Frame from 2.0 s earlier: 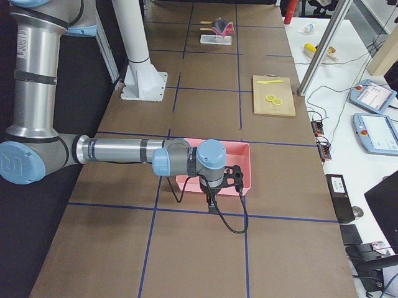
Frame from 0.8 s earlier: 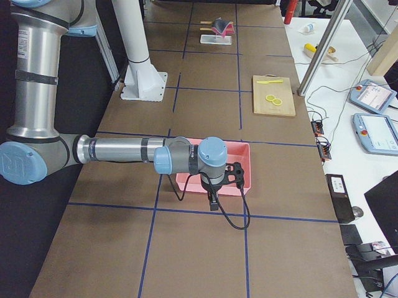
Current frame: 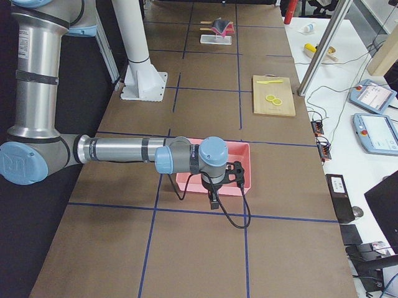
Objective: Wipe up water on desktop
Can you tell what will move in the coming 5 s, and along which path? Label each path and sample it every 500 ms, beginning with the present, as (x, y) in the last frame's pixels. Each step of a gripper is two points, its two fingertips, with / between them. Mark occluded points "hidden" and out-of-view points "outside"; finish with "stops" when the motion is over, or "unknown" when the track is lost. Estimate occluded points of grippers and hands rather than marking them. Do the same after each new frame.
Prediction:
pink and grey cloth: (222, 27) (222, 27) (222, 27) (223, 28) (223, 28) (223, 30) (225, 35) (226, 39) hidden hidden hidden
robot's left gripper: (224, 3)/(223, 6) (221, 13)/(221, 18) (219, 18)/(218, 23) (218, 22)/(218, 23) (218, 22)/(218, 22) (220, 20)/(220, 20) (227, 24)/(227, 24) (222, 35)/(223, 35) (214, 43)/(214, 43) (215, 50)/(215, 50) (219, 54)/(219, 54)
robot's right gripper: (210, 183)/(213, 204) (210, 183)/(213, 204) (210, 183)/(213, 205) (210, 184)/(213, 205) (210, 184)/(213, 205) (213, 178)/(217, 200) (219, 162)/(228, 181) (231, 134)/(246, 147) (233, 98)/(249, 105) (224, 73)/(239, 78) (215, 65)/(229, 70)

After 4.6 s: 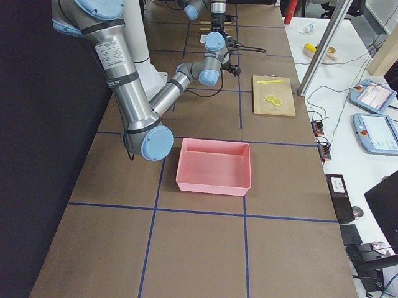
pink and grey cloth: hidden hidden hidden (217, 66) (216, 66) (215, 68) (214, 75) (213, 85) (213, 99) (211, 114) (210, 117)
robot's left gripper: (216, 51)/(216, 51) (219, 55)/(219, 55) (218, 57)/(218, 57) (217, 57)/(217, 57) (217, 56)/(217, 56) (216, 56)/(218, 57) (215, 49)/(224, 50) (219, 39)/(225, 41) (219, 20)/(219, 25) outside/(217, 6) outside
robot's right gripper: (221, 70)/(236, 75) (214, 65)/(227, 70) (211, 63)/(225, 67) (212, 65)/(224, 68) (217, 68)/(219, 68) (218, 67)/(218, 68) (218, 71)/(218, 72) (216, 82)/(217, 82) (212, 96)/(212, 96) (207, 117)/(207, 118) (208, 121)/(208, 121)

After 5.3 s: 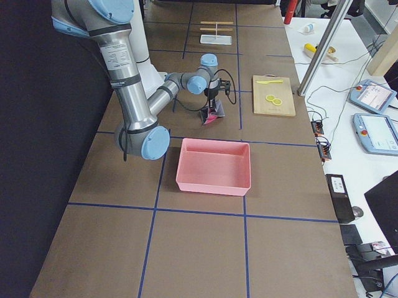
pink and grey cloth: (212, 112) (213, 113) (213, 113) (214, 114) (214, 118) (217, 111) (221, 101) (224, 91) (222, 110) (219, 130) (216, 150)
robot's right gripper: (212, 111)/(212, 111) (214, 85)/(214, 85) (212, 87)/(212, 87) (211, 112)/(211, 112) (211, 120)/(211, 120) (212, 98)/(212, 98) (215, 79)/(215, 80) (223, 87)/(223, 87) (225, 111)/(225, 111) (215, 138)/(215, 138) (215, 141)/(215, 141)

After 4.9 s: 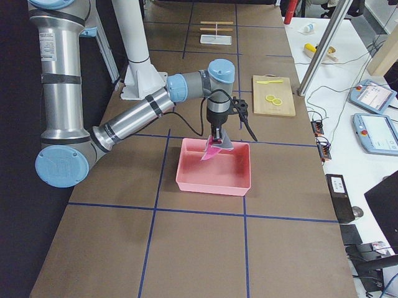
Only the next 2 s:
pink and grey cloth: (216, 145) (215, 167) stops
robot's right gripper: (215, 141)/(215, 141) (217, 142)/(217, 148) (215, 140)/(217, 157) (212, 158)/(214, 177) (199, 178)/(200, 199)

